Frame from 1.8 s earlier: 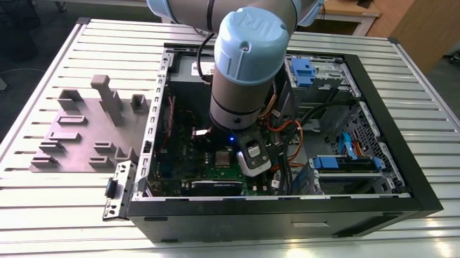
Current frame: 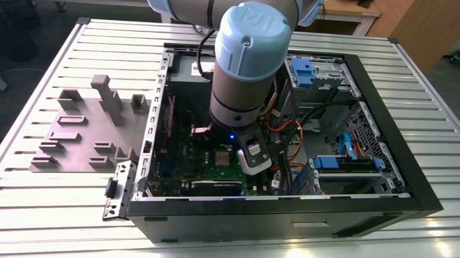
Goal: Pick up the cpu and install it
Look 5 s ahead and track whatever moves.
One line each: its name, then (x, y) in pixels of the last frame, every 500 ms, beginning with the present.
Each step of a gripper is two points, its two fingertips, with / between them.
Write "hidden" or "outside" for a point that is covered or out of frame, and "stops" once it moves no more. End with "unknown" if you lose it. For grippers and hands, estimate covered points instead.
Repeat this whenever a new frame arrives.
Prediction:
gripper: (235, 158)/(216, 157) (235, 158)/(216, 157) (235, 158)/(216, 156) (233, 156)/(218, 156) (228, 156)/(223, 156) (225, 156)/(225, 156) (225, 156)/(225, 156) (225, 156)/(225, 156) (225, 156)/(225, 156) (226, 154)/(225, 154) (226, 152)/(225, 152)

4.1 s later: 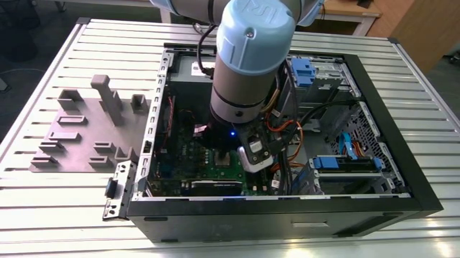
gripper: (225, 156)/(225, 156) (226, 154)/(225, 154) (226, 151)/(226, 151) (226, 148)/(226, 148) stops

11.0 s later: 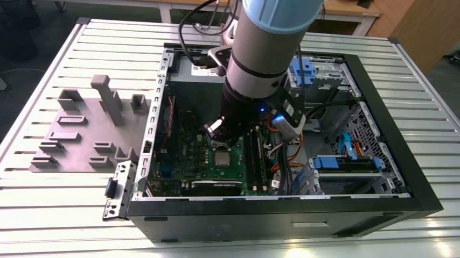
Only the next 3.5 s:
gripper: (233, 145)/(233, 145) (233, 144)/(233, 144) (235, 142)/(235, 142) (236, 142)/(236, 142) (236, 143)/(236, 143) (238, 141)/(238, 141) (240, 136)/(239, 137) (240, 134)/(240, 134)

